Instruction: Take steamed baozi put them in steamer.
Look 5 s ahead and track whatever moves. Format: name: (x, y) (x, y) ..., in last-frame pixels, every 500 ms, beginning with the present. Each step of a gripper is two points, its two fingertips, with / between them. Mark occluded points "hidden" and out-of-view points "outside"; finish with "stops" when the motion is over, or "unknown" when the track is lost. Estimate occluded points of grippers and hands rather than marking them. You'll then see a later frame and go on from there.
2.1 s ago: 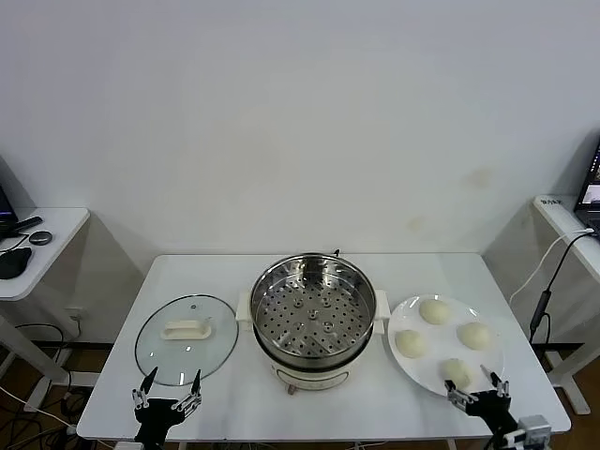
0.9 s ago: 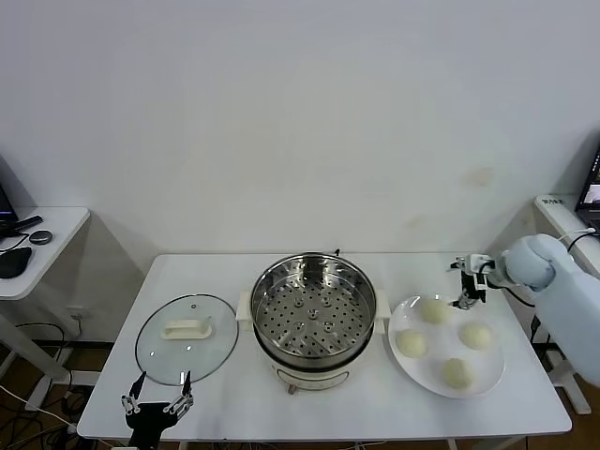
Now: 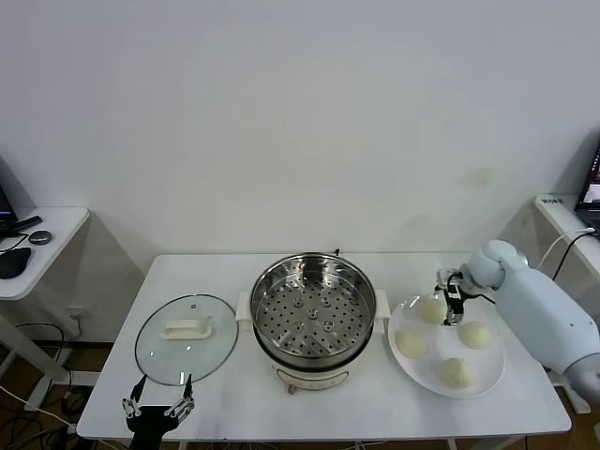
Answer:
white baozi: (434, 311) (433, 310) (432, 309) (398, 270) (362, 240) (319, 252) (307, 268) (307, 275) (307, 281) stops
robot's right gripper: (433, 297)/(440, 326) (431, 297)/(436, 326) (432, 297)/(436, 319) (404, 254)/(407, 276) (330, 224)/(346, 246) (300, 253)/(325, 264) (291, 271)/(317, 278) (292, 276)/(319, 283) (288, 268)/(320, 281) (330, 222)/(352, 253) (406, 264)/(417, 299)

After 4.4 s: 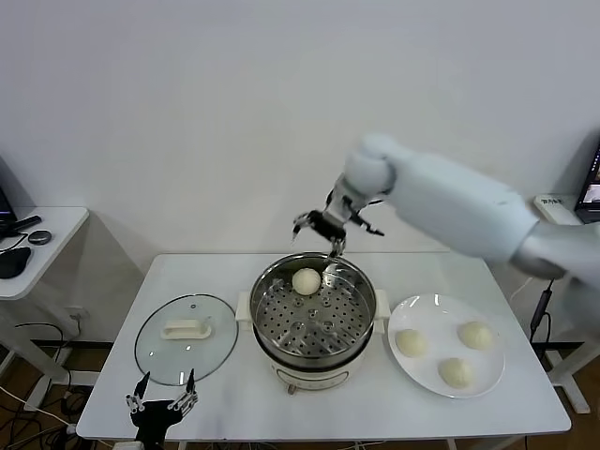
white baozi: (411, 343) (411, 343) (411, 343) (411, 343) (409, 342) (408, 342) (402, 337) (373, 317) (345, 297) (314, 286) (281, 306)
robot's left gripper: (149, 372)/(192, 369) (146, 368)/(187, 366) (145, 370)/(187, 367) (143, 372)/(185, 369) (145, 372)/(186, 369) (145, 373)/(186, 370) (148, 371)/(189, 368) (152, 362)/(193, 360) (147, 357)/(189, 355) (150, 351)/(193, 348) (152, 349)/(194, 346)
robot's right gripper: (311, 225)/(337, 254) (398, 253)/(411, 289) (418, 301)/(427, 335) (409, 318)/(416, 351) (404, 326)/(410, 357) (404, 327)/(410, 358) (408, 327)/(411, 349) (399, 283)/(404, 307) (349, 265)/(355, 289) (301, 284)/(306, 308) (274, 305)/(278, 328)

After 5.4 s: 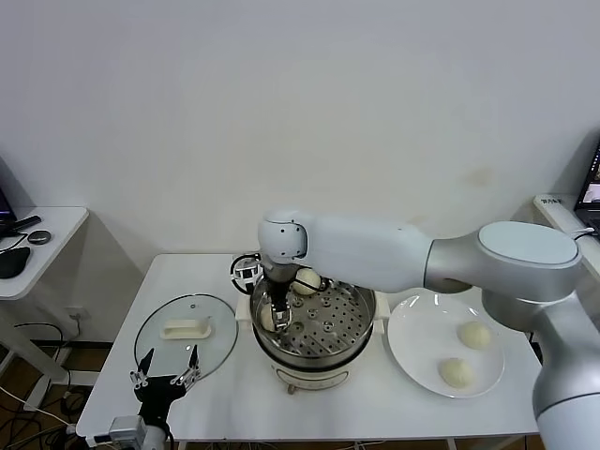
white baozi: (457, 373) (457, 373) (457, 373) (457, 373) (457, 373) (457, 373) (457, 373) (456, 370) (435, 324) (382, 264) (344, 291)
robot's left gripper: (152, 349)/(194, 345) (151, 355)/(192, 351) (150, 363)/(191, 359) (145, 371)/(186, 366) (147, 374)/(187, 368) (147, 375)/(188, 370) (148, 375)/(189, 370) (149, 376)/(189, 370) (154, 371)/(194, 366) (150, 363)/(190, 358) (152, 359)/(192, 354)
robot's right gripper: (270, 302)/(276, 333) (308, 266)/(318, 300) (407, 272)/(419, 308) (446, 325)/(460, 360) (452, 349)/(468, 384) (452, 355)/(467, 389) (450, 355)/(464, 389) (450, 359)/(460, 383) (433, 315)/(442, 338) (366, 251)/(378, 274) (317, 282)/(341, 297)

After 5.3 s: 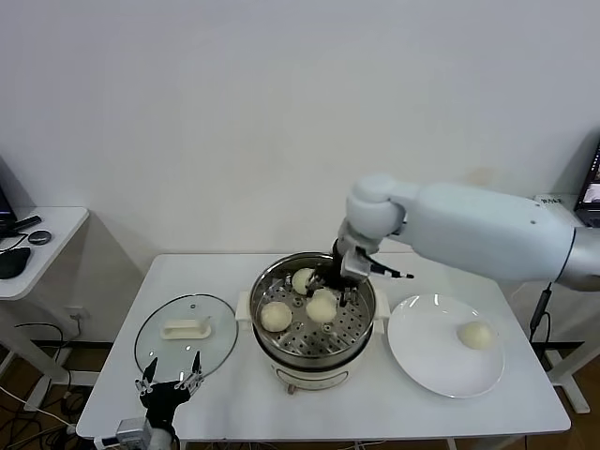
white baozi: (322, 307) (313, 329) (308, 339) stops
white baozi: (475, 335) (475, 335) (475, 335) (475, 335) (475, 335) (475, 335) (475, 335) (475, 335) (475, 334) (475, 333) (455, 309)
robot's right gripper: (306, 310)/(333, 317) (296, 333)/(324, 334) (288, 340)/(324, 340) (290, 281)/(326, 299) (381, 229)/(395, 262) (444, 281)/(454, 312) (463, 306)/(474, 336) (468, 316)/(479, 346) (469, 320)/(479, 350) (469, 324)/(477, 349) (463, 306)/(468, 328)

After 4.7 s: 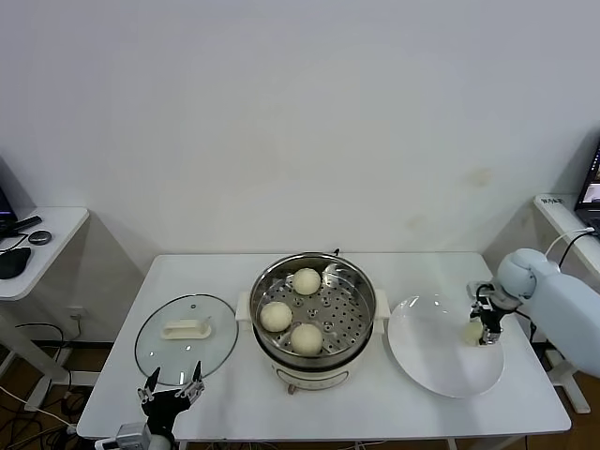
white baozi: (474, 333) (442, 293) (378, 272) (343, 289) (338, 299) (340, 307) stops
robot's left gripper: (159, 367)/(198, 361) (157, 361)/(197, 356) (152, 350)/(193, 346) (151, 349)/(192, 343) (150, 349)/(191, 343) (148, 347)/(189, 341) (139, 335)/(181, 326) (126, 314)/(171, 310) (108, 294)/(154, 302) (157, 294)/(171, 314) (176, 308)/(183, 331)
robot's right gripper: (471, 322)/(477, 344) (438, 283)/(444, 305) (366, 257)/(372, 280) (335, 283)/(341, 306) (335, 291)/(342, 314) (336, 281)/(343, 313) (311, 203)/(303, 237) (377, 154)/(345, 170) (457, 239)/(424, 237) (480, 287)/(447, 281) (491, 303)/(457, 297)

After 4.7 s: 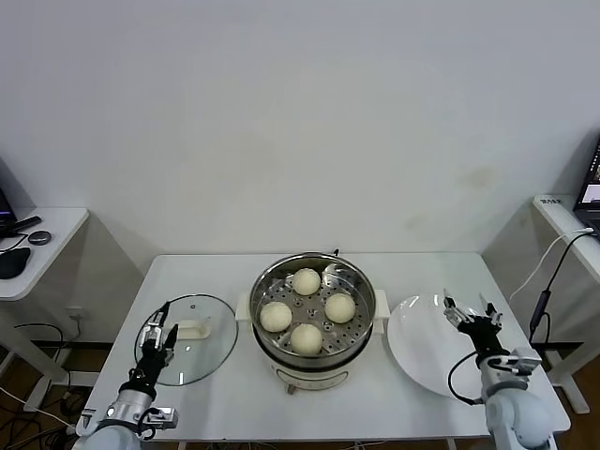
glass lid with white handle: (187, 339) (187, 339) (187, 339) (187, 339) (187, 339) (186, 340) (179, 339) (159, 325) (157, 301) (231, 286) (304, 290)
robot's left gripper: (169, 302)/(178, 324) (175, 308)/(182, 331) (174, 308)/(180, 331) (170, 302)/(177, 325) (170, 298)/(179, 319) (173, 302)/(180, 317) (169, 311)/(171, 314) (139, 298)/(141, 300) (124, 271)/(126, 274) (204, 250)/(206, 253) (286, 251)/(287, 254)
robot's right gripper: (487, 294)/(453, 288) (492, 306)/(458, 299) (497, 311)/(462, 304) (495, 316)/(461, 309) (494, 318)/(459, 311) (495, 319)/(460, 312) (494, 320)/(459, 313) (490, 320)/(455, 313) (490, 324)/(455, 317) (491, 329)/(455, 322) (488, 329)/(452, 323)

